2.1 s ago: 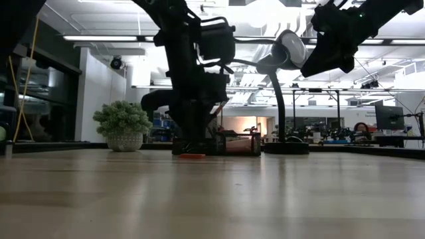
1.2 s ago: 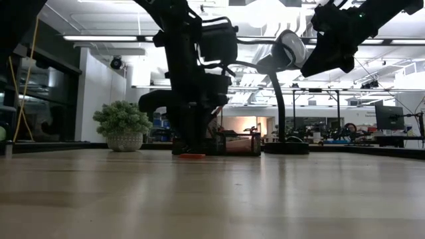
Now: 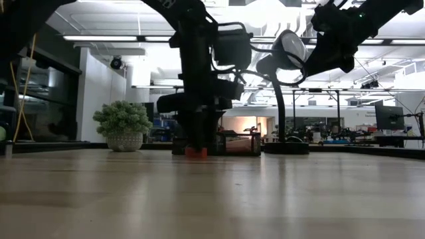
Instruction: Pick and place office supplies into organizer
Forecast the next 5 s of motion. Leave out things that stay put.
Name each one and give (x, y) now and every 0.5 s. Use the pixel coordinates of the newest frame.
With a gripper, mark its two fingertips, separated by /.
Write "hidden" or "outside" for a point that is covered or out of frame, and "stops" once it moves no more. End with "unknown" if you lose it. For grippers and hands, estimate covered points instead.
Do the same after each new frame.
small orange-red eraser: (196, 153) (195, 153) (209, 121) (207, 116) (204, 123) (202, 136) (201, 145) stops
robot's left gripper: (210, 146)/(199, 150) (198, 157)/(190, 159) (208, 129)/(208, 129) (207, 116)/(207, 116) (207, 117)/(207, 117) (209, 116)/(206, 117) (213, 101)/(210, 101) (235, 58)/(234, 57) (207, 30)/(207, 30) (160, 26)/(160, 26) (124, 25)/(124, 25)
robot's right gripper: (300, 74)/(302, 77) (300, 74)/(302, 77) (300, 74)/(302, 77) (300, 74)/(302, 77) (300, 74)/(302, 77) (300, 74)/(302, 77) (305, 79)/(307, 81) (306, 78)/(307, 81) (307, 79)/(308, 81) (308, 81)/(310, 83) (315, 87)/(317, 90)

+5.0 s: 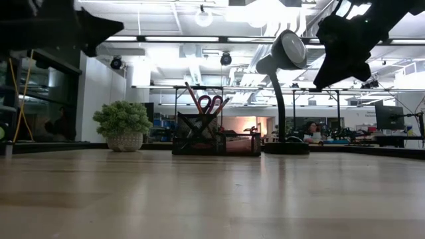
robot's left gripper: (124, 25)/(124, 25) (110, 22)/(110, 22) (107, 19)/(107, 19) (108, 39)/(108, 39) (106, 52)/(106, 52) stops
robot's right gripper: (315, 87)/(317, 90) (309, 82)/(312, 85) (305, 78)/(308, 82) (307, 83)/(309, 85) (309, 93)/(309, 97) (335, 61)/(333, 65) (332, 28)/(330, 33) (325, 58)/(324, 62) (324, 64)/(323, 67) stops

